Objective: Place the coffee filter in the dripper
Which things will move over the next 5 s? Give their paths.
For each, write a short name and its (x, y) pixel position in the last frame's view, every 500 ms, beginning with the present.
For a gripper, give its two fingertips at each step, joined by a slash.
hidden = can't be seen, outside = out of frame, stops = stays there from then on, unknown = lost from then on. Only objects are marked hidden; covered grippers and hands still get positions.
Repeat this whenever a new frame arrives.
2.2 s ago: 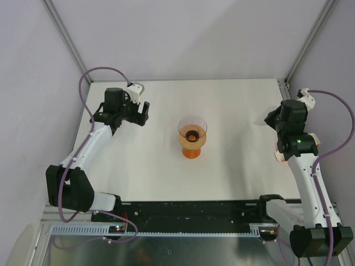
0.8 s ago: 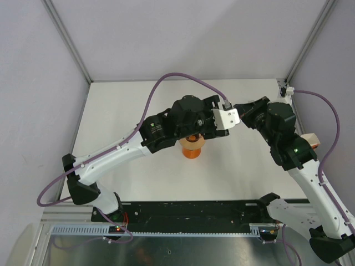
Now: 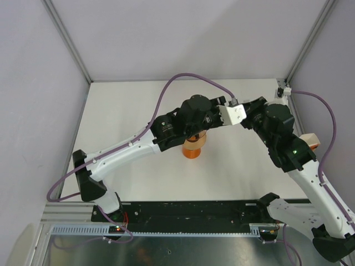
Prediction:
white paper coffee filter: (235, 110) (235, 109) (231, 105) (228, 102) (226, 102) (223, 107) (215, 108) (198, 125) (193, 127) (189, 127) (184, 125)
robot's left gripper: (220, 103)/(224, 113) (221, 108)/(222, 110) (216, 105)/(216, 105) (211, 100)/(211, 100) (210, 98)/(210, 98) (206, 97)/(206, 97) (183, 99)/(198, 118) (181, 108)/(196, 124) (183, 111)/(192, 118) (186, 118)/(187, 119) (184, 118)/(184, 118)
robot's right gripper: (231, 105)/(231, 105) (231, 103)/(231, 103) (226, 103)/(231, 108) (225, 106)/(233, 112) (225, 101)/(232, 107) (228, 101)/(228, 101) (220, 99)/(220, 99) (199, 115)/(199, 115) (197, 120)/(197, 120) (196, 122)/(196, 122) (193, 125)/(199, 125)

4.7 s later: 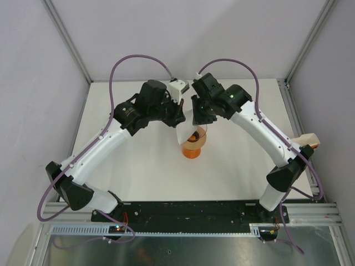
white paper coffee filter: (186, 127) (183, 124) (183, 122) (185, 121) (191, 119) (191, 123) (191, 125) stops
robot's left gripper: (185, 119)/(185, 119) (182, 115)/(182, 115) (184, 113)/(184, 113) (182, 113)/(182, 113) (180, 121)/(180, 121) (180, 125)/(180, 125) (180, 126)/(181, 127) (178, 123)/(183, 125) (174, 116)/(186, 123) (148, 103)/(165, 109) (128, 108)/(145, 110)
robot's right gripper: (194, 123)/(197, 123) (190, 122)/(198, 122) (184, 121)/(193, 121) (198, 120)/(198, 120) (204, 118)/(204, 118) (204, 121)/(204, 121) (203, 125)/(203, 125) (200, 123)/(203, 123) (195, 121)/(205, 120) (192, 115)/(192, 115) (189, 129)/(189, 129)

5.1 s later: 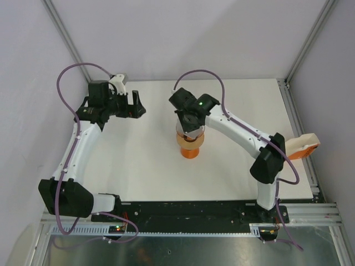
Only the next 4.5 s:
robot's left gripper: (128, 109)/(145, 110) (129, 108)/(145, 110) (129, 108)/(146, 109) (130, 108)/(146, 110) (130, 108)/(146, 110) (130, 108)/(146, 110) (131, 108)/(147, 110) (124, 106)/(141, 108) (117, 115)/(134, 116) (112, 128)/(130, 128)
robot's right gripper: (189, 130)/(189, 130) (190, 135)/(190, 135) (189, 134)/(189, 134) (188, 134)/(191, 132) (187, 132)/(192, 129) (186, 130)/(192, 127) (185, 121)/(192, 118) (227, 103)/(240, 104) (253, 119)/(270, 124) (255, 126)/(272, 131)

